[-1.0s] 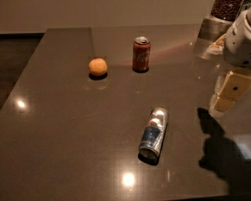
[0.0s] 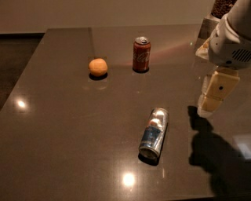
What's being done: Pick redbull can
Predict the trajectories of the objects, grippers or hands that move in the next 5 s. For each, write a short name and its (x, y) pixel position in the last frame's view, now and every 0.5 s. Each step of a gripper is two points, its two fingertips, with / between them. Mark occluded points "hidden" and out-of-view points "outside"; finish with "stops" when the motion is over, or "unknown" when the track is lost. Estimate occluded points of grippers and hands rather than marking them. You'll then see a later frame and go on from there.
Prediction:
blue and silver Red Bull can: (154, 133) (154, 133) (154, 133) (154, 133) (154, 133) (154, 133) (152, 131) (148, 128) (146, 119) (145, 106) (143, 91)
robot gripper: (196, 54)/(202, 115) (177, 65)/(195, 122) (158, 76)/(187, 128) (142, 86)/(182, 135) (133, 95)/(181, 143) (130, 99)/(180, 144) (132, 107)/(172, 141) (137, 116)/(160, 136) (140, 111)/(156, 128) (141, 97)/(153, 115) (139, 82)/(149, 102)

